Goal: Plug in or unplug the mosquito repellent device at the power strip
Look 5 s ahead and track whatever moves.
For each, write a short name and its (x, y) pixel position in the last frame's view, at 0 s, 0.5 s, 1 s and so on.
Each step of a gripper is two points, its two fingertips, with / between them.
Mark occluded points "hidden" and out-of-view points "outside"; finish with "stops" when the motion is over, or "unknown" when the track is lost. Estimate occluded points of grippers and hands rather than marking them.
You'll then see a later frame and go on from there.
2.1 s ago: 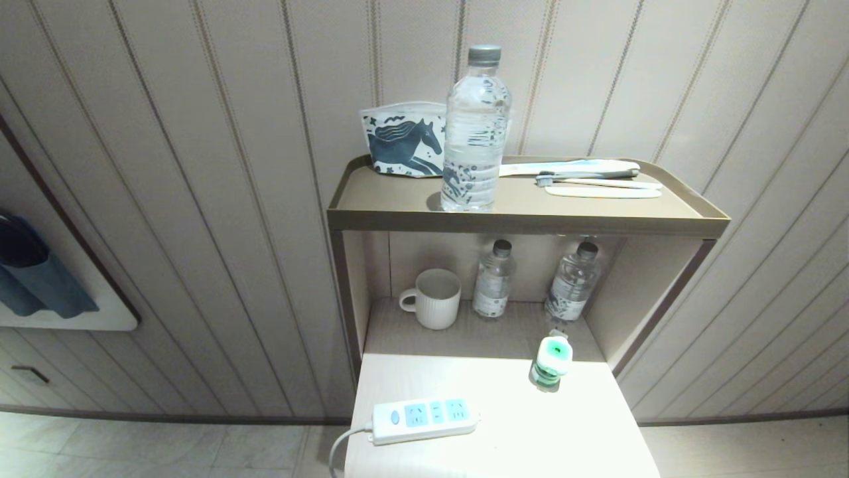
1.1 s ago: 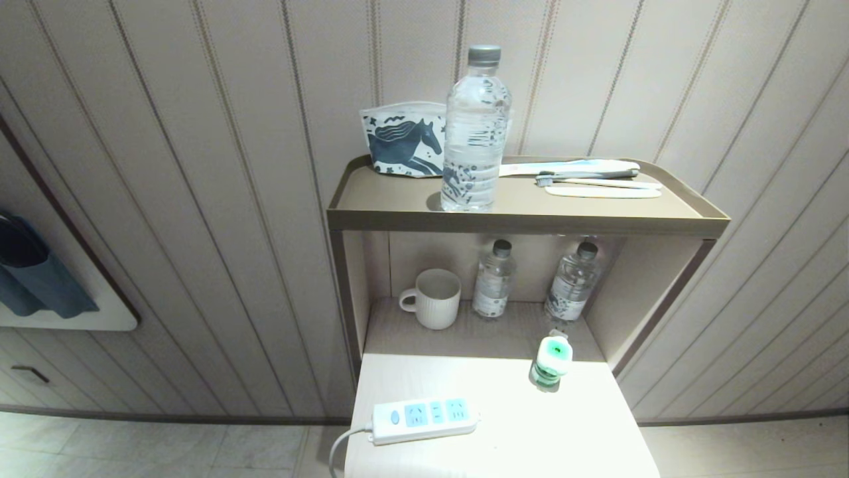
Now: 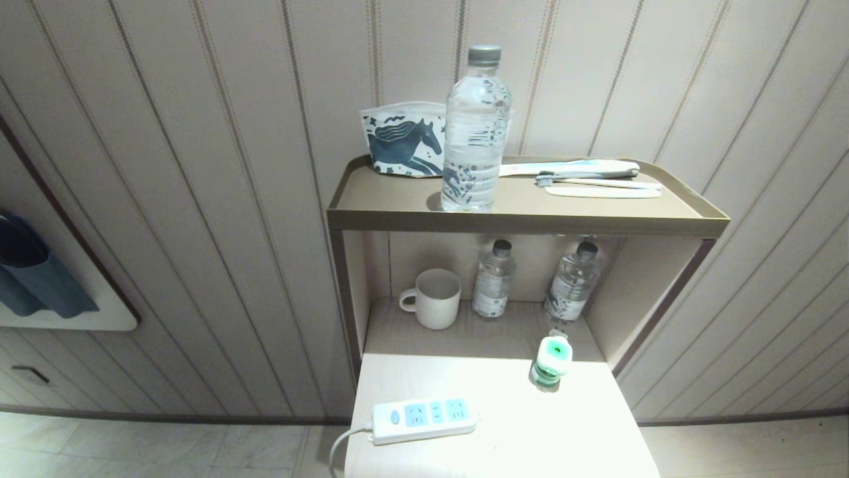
green and white mosquito repellent device: (553, 360) (553, 360) (553, 360) (553, 360) (553, 360) (555, 357) (562, 344) (573, 321) (584, 297) (590, 284) (590, 284)
white power strip: (424, 420) (424, 420) (424, 420) (424, 420) (424, 420) (424, 417) (425, 405) (426, 385) (428, 363) (428, 352) (428, 352)
robot's right gripper: outside outside (826, 474)/(828, 473) (716, 409)/(719, 408) (696, 420)/(698, 419) (684, 432)/(686, 431) (680, 426)/(682, 425) (687, 428)/(689, 426) (688, 426)/(690, 425) (672, 352)/(675, 352) (628, 309)/(665, 305)

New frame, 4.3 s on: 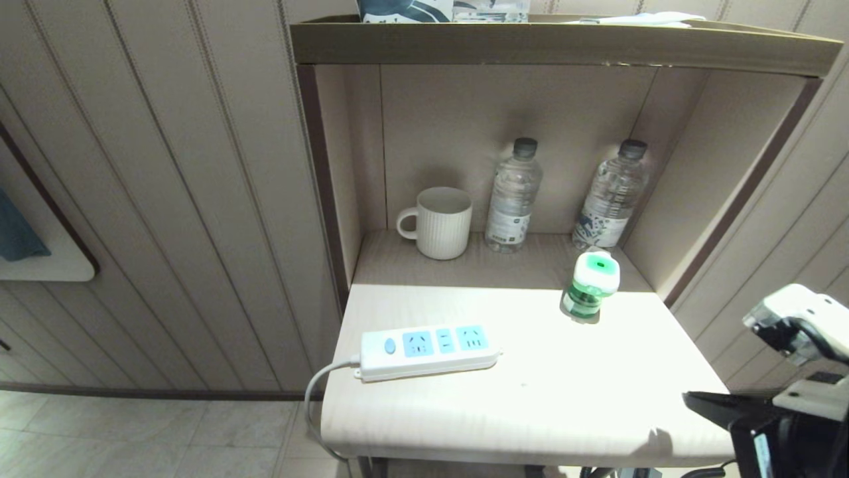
robot's right gripper: (679, 405)/(681, 404) (658, 314)/(663, 314) (606, 300)/(667, 294) (595, 279)/(679, 286) (573, 280)/(661, 289) (547, 274)/(629, 284) (546, 274)/(627, 284) (544, 272)/(624, 282) (548, 270)/(630, 282) (544, 267)/(624, 276) (544, 269)/(623, 277)

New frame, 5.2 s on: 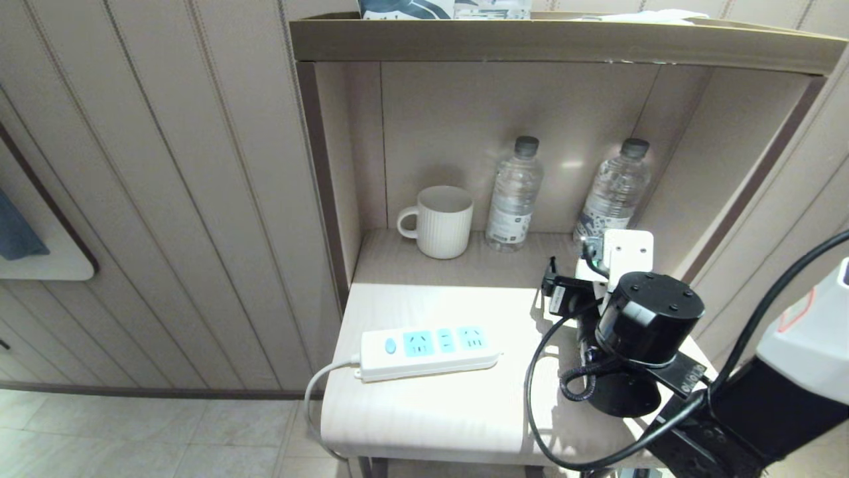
green and white mosquito repellent device: (590, 284) (590, 284) (590, 284) (594, 283) (606, 282) (643, 275) (703, 298) (731, 309) (696, 307) (639, 303) (627, 314)
robot's right gripper: (547, 265)/(626, 273) (545, 256)/(622, 265) (553, 258)/(613, 265) (567, 255)/(608, 260) (572, 254)/(616, 257) (598, 253)/(650, 253) (627, 280)/(678, 278) (658, 324)/(709, 319) (599, 318)/(646, 311) (573, 322)/(617, 316) (558, 321)/(602, 313)

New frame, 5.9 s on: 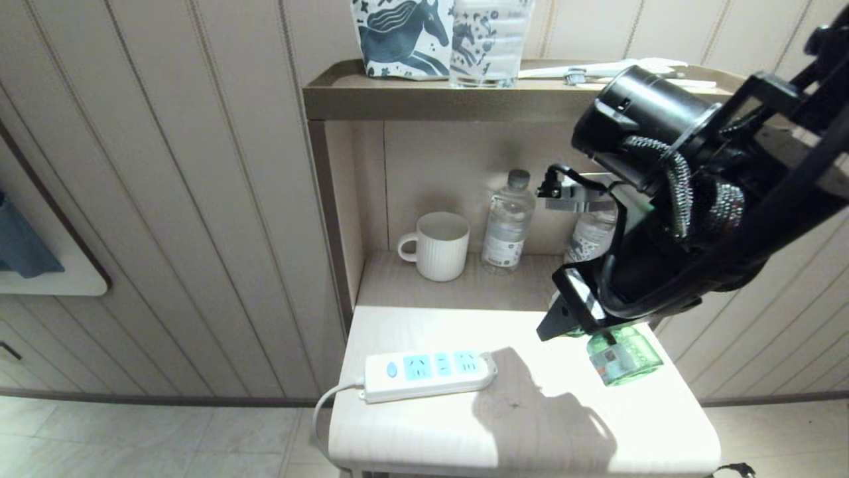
green and white mosquito repellent device: (608, 332) (551, 358) (520, 375) (500, 391) (486, 409) (477, 419) (472, 427) (469, 427) (466, 418) (452, 408) (472, 404)
white power strip: (427, 374) (426, 399) (425, 414) stops
robot's right gripper: (544, 349)/(587, 337) (495, 375)/(536, 361) (481, 388)/(521, 374) (464, 402)/(503, 389) (456, 420)/(492, 407) (449, 431)/(484, 417) (446, 440)/(480, 426) (442, 441)/(475, 427) (436, 434)/(471, 418) (422, 420)/(455, 403) (443, 419)/(475, 400)

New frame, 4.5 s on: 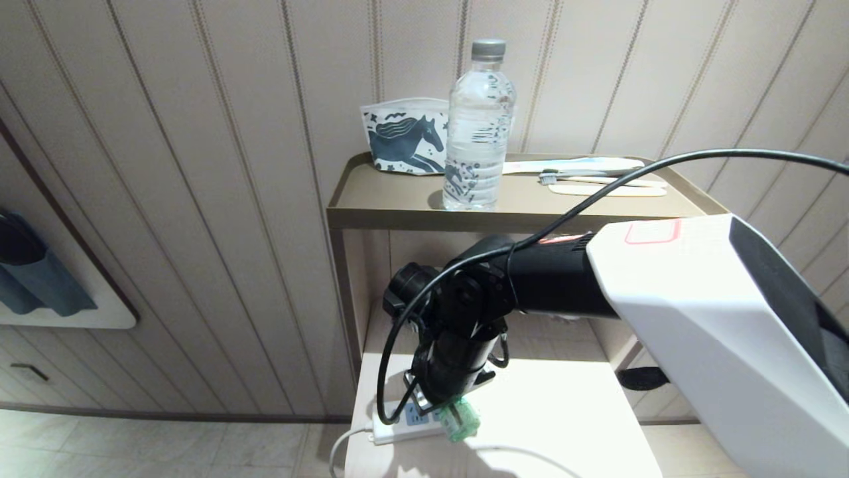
green and white mosquito repellent device: (451, 408) (473, 404) (473, 408) (472, 414) (472, 416) (471, 416) (469, 411) (468, 406) (468, 404) stops
robot's right gripper: (422, 420)/(455, 403) (444, 419)/(476, 400) (445, 425)/(476, 405) (445, 432)/(476, 412) (447, 436)/(477, 416) (445, 432)/(475, 413) (445, 427)/(475, 409) (443, 420)/(473, 403) stops

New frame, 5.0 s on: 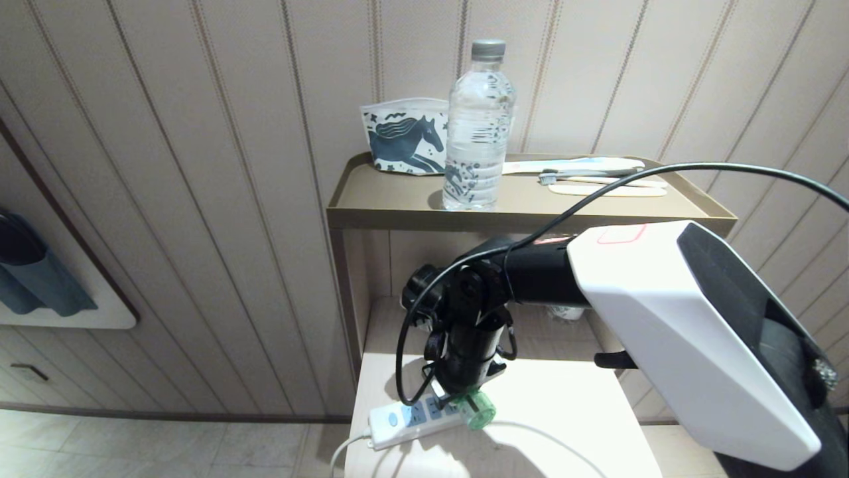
robot's right gripper: (440, 414)/(470, 397) (438, 417)/(468, 401) (439, 422)/(469, 405) (443, 425)/(473, 409) (444, 433)/(474, 418) (446, 437)/(476, 421) (451, 438)/(480, 423) (449, 438)/(478, 423) (451, 442)/(481, 427) (455, 445)/(485, 431) (459, 446)/(489, 431)

